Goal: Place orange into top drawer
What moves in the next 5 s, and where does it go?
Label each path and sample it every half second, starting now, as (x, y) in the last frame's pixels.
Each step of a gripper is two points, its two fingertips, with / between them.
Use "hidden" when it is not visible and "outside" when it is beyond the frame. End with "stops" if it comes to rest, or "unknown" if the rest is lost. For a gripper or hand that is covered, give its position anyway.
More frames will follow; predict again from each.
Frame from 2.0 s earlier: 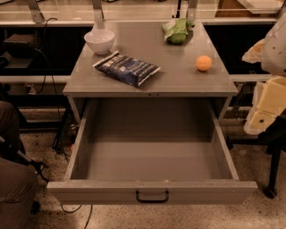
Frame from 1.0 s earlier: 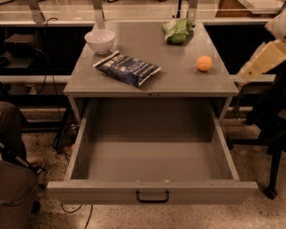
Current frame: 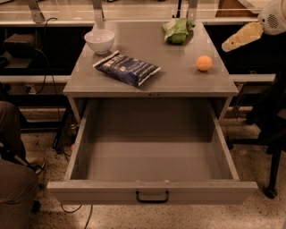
orange: (204, 63) (204, 63) (204, 63) (204, 63) (204, 63) (202, 64) (198, 65) (204, 63) (217, 68) (223, 78) (221, 91)
robot gripper: (224, 48)/(229, 44) (214, 64)/(219, 59) (204, 76)/(209, 70) (196, 75)/(202, 70) (190, 72)/(196, 67) (187, 69)/(193, 65) (188, 65)/(191, 63) (196, 62)/(198, 61) (208, 67)/(210, 67) (213, 78)/(215, 77) (210, 92)/(213, 89)

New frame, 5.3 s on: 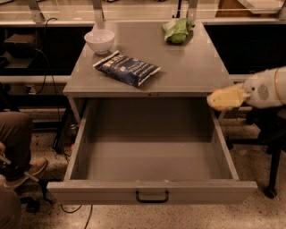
orange: (220, 99) (214, 122) (210, 129) (186, 137) (155, 140) (139, 140) (127, 139) (124, 136) (124, 134) (122, 144) (122, 146)
robot gripper: (209, 101)/(211, 97) (202, 123)/(205, 119) (199, 130)/(202, 126) (175, 138)/(178, 134) (145, 142)/(149, 136) (129, 141)/(133, 136) (118, 141)/(122, 135) (116, 139)/(119, 132) (116, 137)/(119, 130) (110, 142)/(121, 129) (112, 144)/(131, 126)

